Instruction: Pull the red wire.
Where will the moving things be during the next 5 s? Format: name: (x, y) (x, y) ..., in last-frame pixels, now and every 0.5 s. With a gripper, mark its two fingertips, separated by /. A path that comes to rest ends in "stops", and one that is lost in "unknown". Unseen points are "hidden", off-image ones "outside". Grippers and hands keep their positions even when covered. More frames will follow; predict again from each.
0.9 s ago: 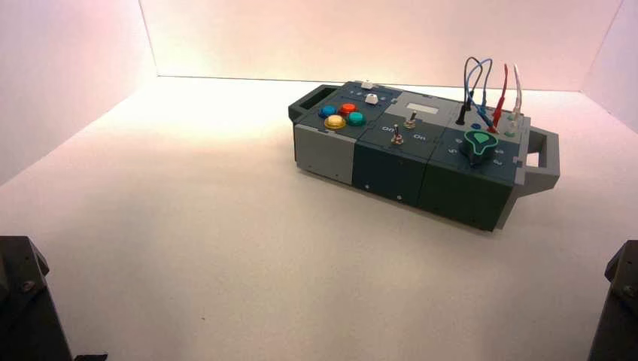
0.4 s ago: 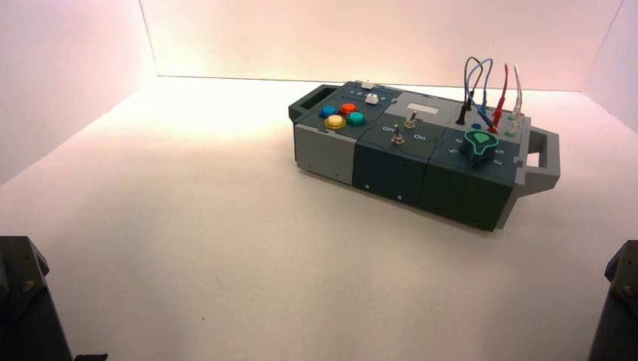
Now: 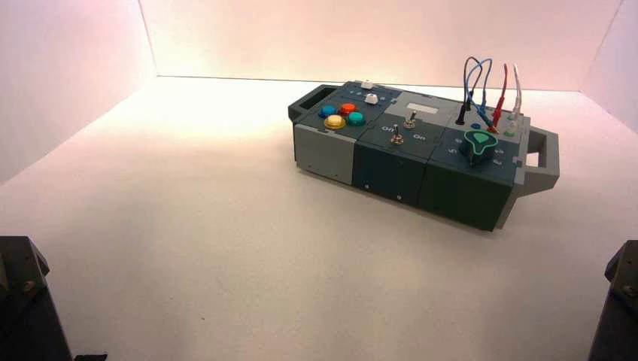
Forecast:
robot's right gripper: outside (522, 17)/(560, 15) (505, 66)/(541, 64) (502, 72)/(538, 70) (502, 82)/(537, 79) (494, 92)/(533, 89) (503, 97)/(542, 95) (496, 106)/(534, 103) (498, 102)/(531, 99) (513, 103)/(513, 103) (515, 102)/(515, 102)

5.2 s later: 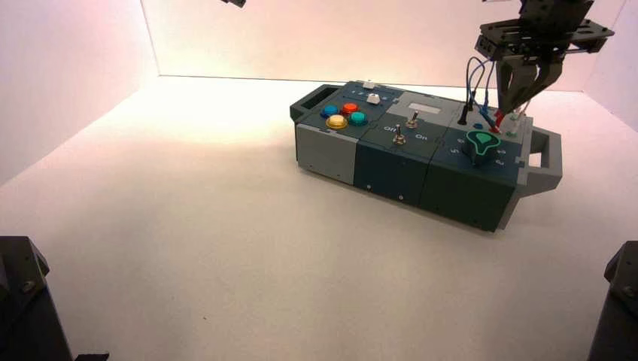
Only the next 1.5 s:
red wire: (502, 103) (506, 86) (507, 81) (501, 103)
robot's right gripper: (520, 92)/(520, 92) (532, 55)/(532, 55) (533, 46)/(538, 46) (517, 44)/(554, 40)

